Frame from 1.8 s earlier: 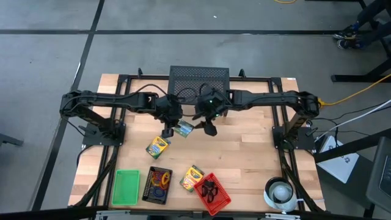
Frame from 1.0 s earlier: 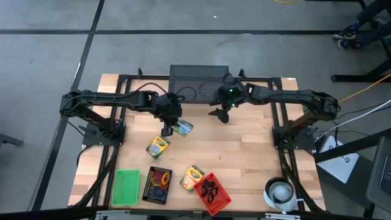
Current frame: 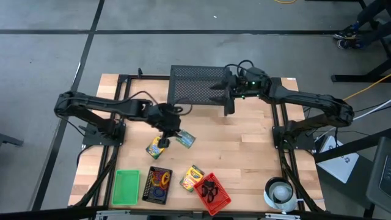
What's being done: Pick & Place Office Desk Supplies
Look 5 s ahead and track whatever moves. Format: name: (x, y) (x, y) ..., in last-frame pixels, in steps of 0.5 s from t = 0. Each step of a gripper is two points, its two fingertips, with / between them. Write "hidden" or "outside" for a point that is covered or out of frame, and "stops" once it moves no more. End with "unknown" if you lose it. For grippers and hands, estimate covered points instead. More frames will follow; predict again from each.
green and yellow crayon box: (185, 139) (172, 145) (157, 154) (144, 162) (134, 170) (130, 172) stops
robot's left gripper: (181, 140)/(181, 141) (166, 147)/(166, 149) (150, 156)/(151, 157) (137, 165)/(137, 167) (124, 172)/(124, 174) (119, 174)/(119, 175) (116, 175)/(116, 176) (119, 175)/(119, 177) (121, 169)/(121, 170) (120, 160)/(120, 161) (122, 169)/(122, 171)
robot's right gripper: (209, 98)/(209, 88) (206, 106)/(206, 96) (203, 115)/(204, 104) (198, 121)/(199, 111) (194, 124)/(196, 114) stops

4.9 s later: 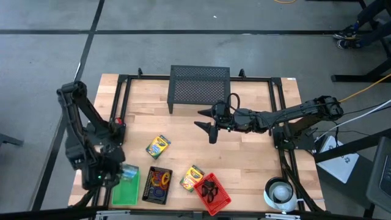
green and yellow crayon box: (128, 172) (132, 173) (137, 167) (142, 157) (144, 151) (142, 150) stops
green plastic basket: (126, 187) (126, 187) (129, 180) (134, 170) (138, 162) (138, 161) stops
robot's left gripper: (121, 170)/(121, 171) (123, 177)/(123, 178) (133, 165)/(134, 166) (138, 153)/(139, 154) (139, 152)/(140, 154) (135, 150)/(135, 152) (135, 149)/(135, 150) stops

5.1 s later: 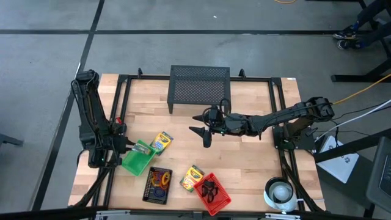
robot's left gripper: (137, 148)/(137, 149) (138, 146)/(137, 148) (139, 143)/(138, 149) (140, 141)/(139, 149) (139, 142)/(138, 150) (142, 140)/(141, 149) (176, 137)/(176, 144) (179, 132)/(179, 134) (168, 138)/(168, 138) (169, 141)/(169, 141) (173, 146)/(173, 146)
robot's right gripper: (189, 127)/(193, 118) (189, 128)/(192, 118) (189, 129)/(192, 119) (189, 129)/(192, 119) (189, 129)/(192, 119) (189, 126)/(193, 116) (191, 125)/(196, 115) (191, 125)/(194, 116) (196, 127)/(196, 126) stops

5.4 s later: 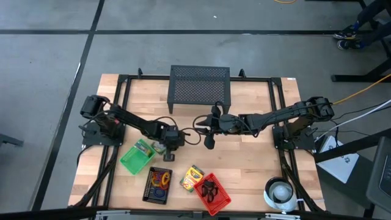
robot's left gripper: (178, 149)/(178, 149) (178, 143)/(178, 143) (163, 139)/(163, 139) (159, 138)/(159, 138) (157, 134)/(157, 134) (153, 133)/(153, 133) (152, 128)/(152, 128) (163, 121)/(163, 121) (157, 113)/(158, 113) (145, 104)/(145, 105) (141, 104)/(141, 104)
robot's right gripper: (195, 129)/(196, 124) (195, 129)/(197, 125) (196, 129)/(197, 125) (196, 129)/(197, 125) (196, 129)/(197, 125) (196, 129)/(197, 125) (197, 129)/(198, 125) (193, 127)/(194, 123) (172, 137)/(173, 134) (168, 134)/(168, 134) (168, 134)/(168, 134)

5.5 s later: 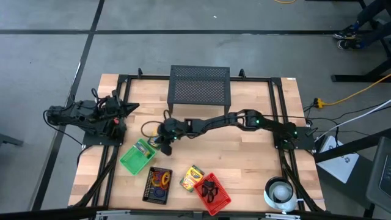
robot's left gripper: (141, 105)/(141, 105) (141, 106)/(141, 106) (141, 106)/(141, 106) (141, 106)/(141, 106) (142, 106)/(142, 106) (142, 107)/(142, 107) (142, 108)/(142, 108) (147, 119)/(147, 119) (152, 128)/(152, 128) (152, 125)/(155, 130) (156, 126)/(158, 131)
robot's right gripper: (155, 142)/(155, 142) (159, 140)/(159, 140) (159, 138)/(159, 138) (161, 140)/(161, 140) (164, 143)/(164, 143) (169, 145)/(169, 145) (169, 146)/(169, 146) (168, 145)/(168, 145) (167, 146)/(167, 146) (167, 148)/(167, 148) (167, 151)/(167, 151)

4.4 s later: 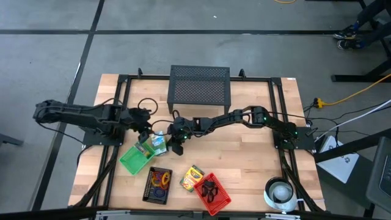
green and yellow crayon box: (159, 143) (159, 144) (159, 145) (160, 145) (160, 148) (160, 149) (160, 150) (160, 150) (155, 139) (152, 140) (150, 142)
robot's left gripper: (152, 126)/(154, 131) (155, 125)/(158, 130) (158, 130)/(159, 136) (159, 133)/(159, 137) (159, 137)/(158, 141) (159, 139)/(158, 141) (159, 139)/(159, 141) (158, 142)/(158, 142) (160, 130)/(160, 130) (150, 129)/(150, 129) (143, 134)/(143, 134)

